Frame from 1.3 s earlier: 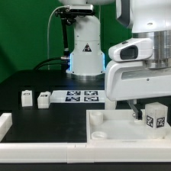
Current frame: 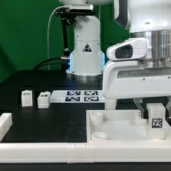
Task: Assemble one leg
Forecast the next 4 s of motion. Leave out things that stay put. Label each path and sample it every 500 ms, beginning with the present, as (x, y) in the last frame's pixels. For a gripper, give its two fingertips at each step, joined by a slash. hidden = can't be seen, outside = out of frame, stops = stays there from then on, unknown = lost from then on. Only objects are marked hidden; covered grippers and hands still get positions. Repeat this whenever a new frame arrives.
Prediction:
gripper: (148, 118)/(164, 117) (149, 116)/(163, 118) (151, 115)/(164, 119) (144, 115)/outside (142, 117)/outside (141, 120)/(166, 114) (147, 118)/(159, 116) (149, 117)/(164, 117) (147, 117)/(163, 117)

